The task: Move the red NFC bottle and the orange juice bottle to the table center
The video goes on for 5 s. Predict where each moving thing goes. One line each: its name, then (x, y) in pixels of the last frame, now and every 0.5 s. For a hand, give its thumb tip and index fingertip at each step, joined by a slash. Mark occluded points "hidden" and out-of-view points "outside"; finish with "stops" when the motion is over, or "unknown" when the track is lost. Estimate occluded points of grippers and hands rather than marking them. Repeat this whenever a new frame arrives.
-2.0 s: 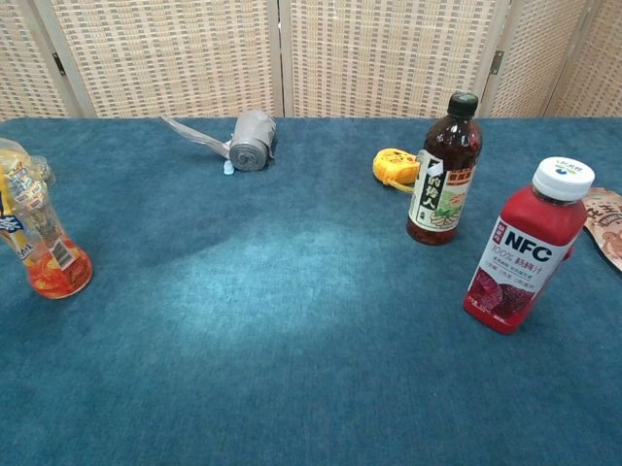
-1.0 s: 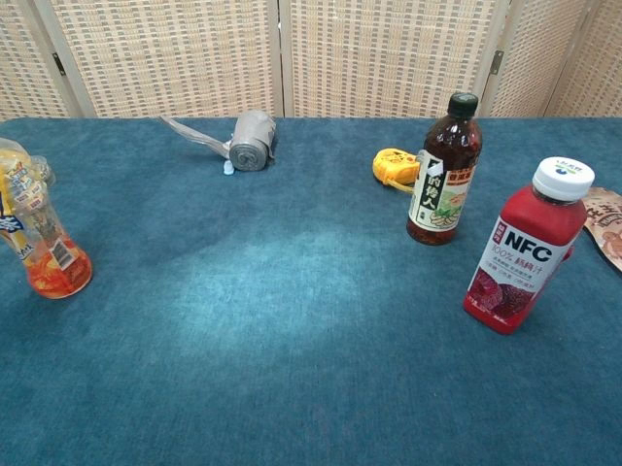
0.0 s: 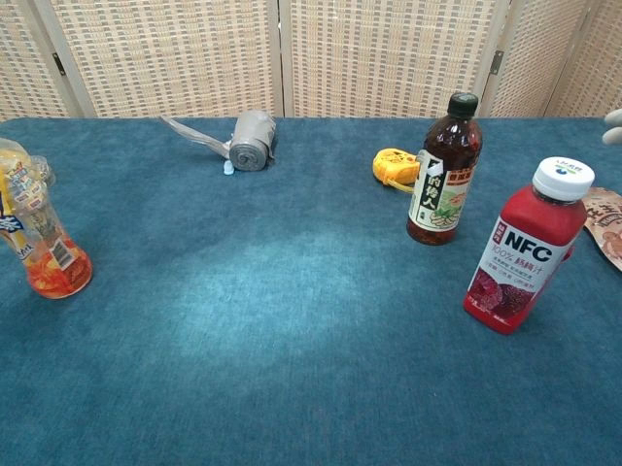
red NFC juice bottle: (526, 248) (526, 248) (521, 247) (519, 239) (512, 223) (484, 201) (421, 181) (359, 178) (324, 175) (311, 175) (310, 175)
right robot hand: (620, 249)/(605, 119) (583, 271)/(535, 144) (544, 275)/(493, 163) (529, 270)/(488, 189) (519, 254)/(490, 182) (490, 234)/(464, 159) (426, 211)/(404, 136) (361, 206)/(347, 134) (323, 201)/(313, 133) (309, 198)/(301, 133) (308, 194)/(298, 122)

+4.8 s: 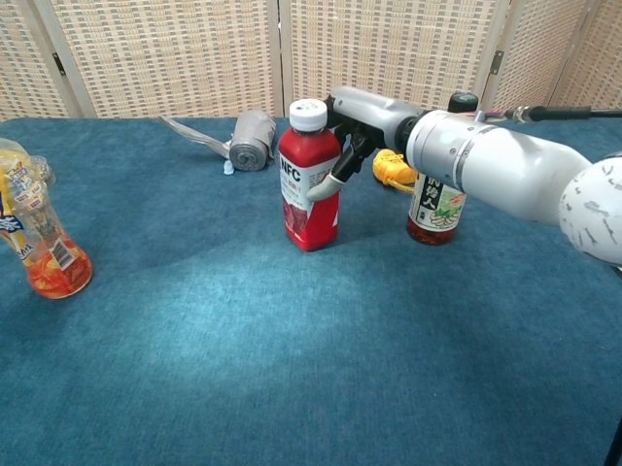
right robot hand: (307, 196)/(300, 132) (310, 191)/(294, 108) (320, 175)/(293, 75) (398, 131)/(362, 29) (468, 99)/(426, 0) outside outside outside outside outside outside
left robot hand: outside outside outside outside outside outside outside outside (31, 235)/(41, 158) (35, 228)/(44, 167) (46, 215)/(50, 171)

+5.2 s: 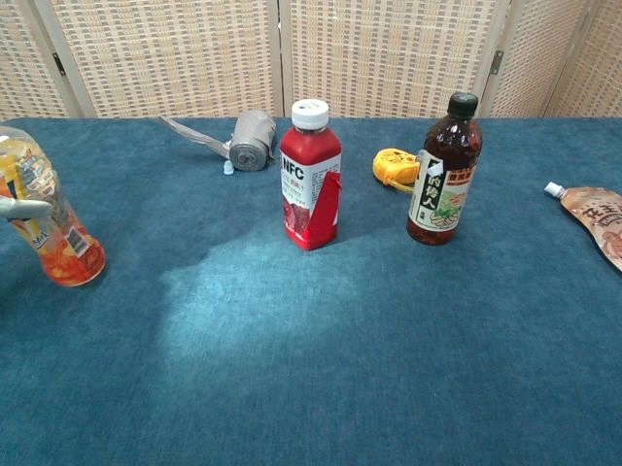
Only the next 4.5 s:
orange drink bottle with yellow cap: (43, 198) (82, 167) (135, 159) (150, 168) (161, 172) stops
left robot hand: (52, 208)/(52, 167) (107, 182)/(99, 138) (159, 174)/(150, 130) (175, 183)/(166, 137) (186, 188)/(176, 140) (190, 191)/(181, 137) (166, 196)/(167, 126) (100, 208)/(121, 116) (7, 234)/(30, 122) outside

